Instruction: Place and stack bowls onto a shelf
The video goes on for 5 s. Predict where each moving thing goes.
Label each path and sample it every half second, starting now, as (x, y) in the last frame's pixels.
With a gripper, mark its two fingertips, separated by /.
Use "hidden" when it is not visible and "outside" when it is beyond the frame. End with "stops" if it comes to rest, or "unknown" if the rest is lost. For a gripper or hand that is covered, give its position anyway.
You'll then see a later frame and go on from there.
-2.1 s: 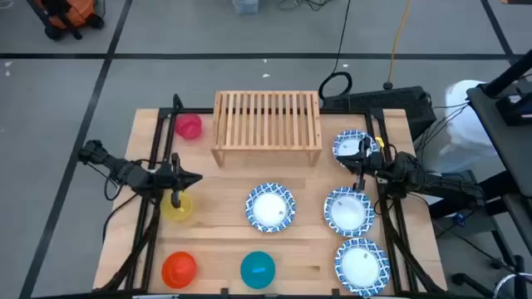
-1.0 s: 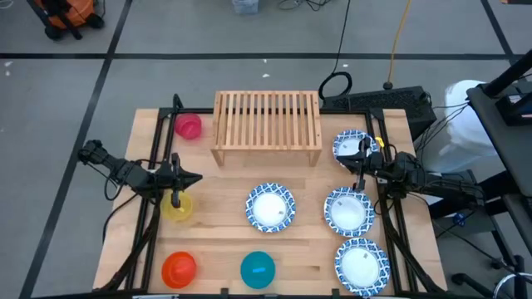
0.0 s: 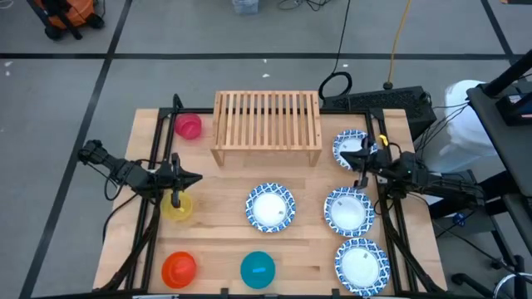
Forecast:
robot's right gripper: (340, 155)/(340, 155) (341, 153)/(341, 153) (340, 152)/(340, 152) (341, 142)/(341, 142) (323, 145)/(323, 145) (310, 146)/(310, 144) (301, 171)/(302, 166) (295, 187)/(297, 184) (287, 199)/(288, 197) stops

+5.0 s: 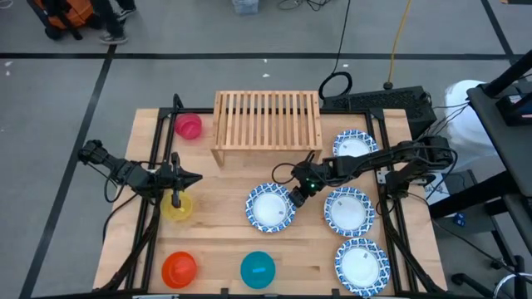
robot's right gripper: (289, 198)/(292, 196) (290, 199)/(292, 196) (290, 199)/(292, 196) (291, 197)/(293, 194) (290, 200)/(292, 197) (287, 199)/(289, 197) (281, 206)/(282, 204) (279, 206)/(281, 204) (279, 202)/(280, 200) (286, 200)/(288, 198) (287, 202)/(289, 200)

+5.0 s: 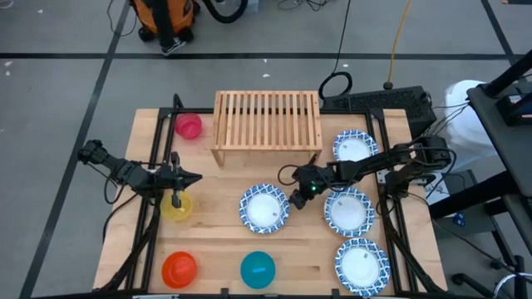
blue patterned white bowl: (264, 208) (261, 208) (258, 208) (257, 208) (254, 208) stops
robot's right gripper: (287, 202)/(289, 200) (283, 204)/(285, 202) (279, 202)/(281, 200) (279, 203)/(281, 201) (276, 205)/(278, 203) (274, 206)/(275, 204) (274, 206)/(275, 204) (273, 204)/(274, 202) stops

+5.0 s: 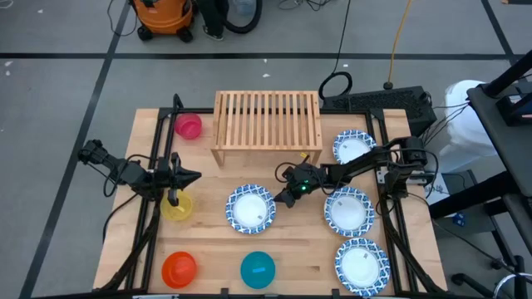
robot's right gripper: (272, 200)/(274, 198) (272, 201)/(273, 199) (271, 202)/(272, 200) (271, 203)/(272, 201) (269, 205)/(270, 203) (270, 207)/(271, 205) (270, 206)/(271, 204) (263, 197)/(263, 194) (272, 181)/(273, 177) (266, 188)/(267, 184) (256, 201)/(258, 197)

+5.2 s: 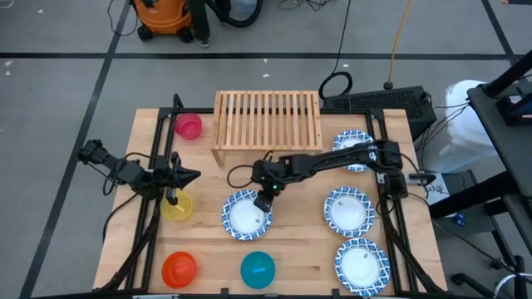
robot's right gripper: (257, 202)/(259, 198) (255, 199)/(257, 196) (256, 199)/(257, 197) (238, 187)/(239, 185) (239, 192)/(242, 187) (251, 196)/(253, 192) (256, 193)/(259, 189) (261, 197)/(263, 193) (262, 200)/(265, 196) stops

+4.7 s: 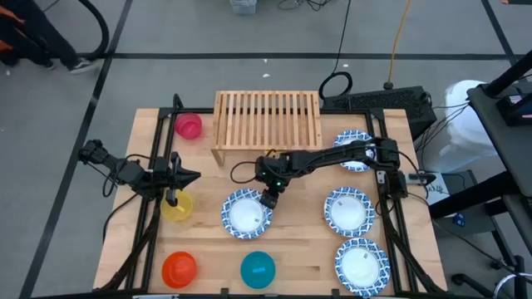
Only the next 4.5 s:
blue patterned white bowl: (247, 213) (244, 213) (249, 219) (249, 214) (261, 184) (277, 143) (290, 116) (295, 115) stops
robot's left gripper: (200, 174)/(200, 175) (200, 174)/(200, 175) (200, 174)/(200, 175) (200, 174)/(200, 175) (200, 172)/(200, 173) (199, 171)/(199, 172) (198, 165)/(198, 166) stops
robot's right gripper: (263, 201)/(265, 196) (258, 203)/(261, 199) (257, 202)/(257, 200) (258, 197)/(258, 197) (276, 170)/(276, 170) (297, 130)/(297, 130) (311, 96)/(311, 96) (310, 109)/(310, 109) (312, 106)/(312, 106) (310, 105)/(312, 102)

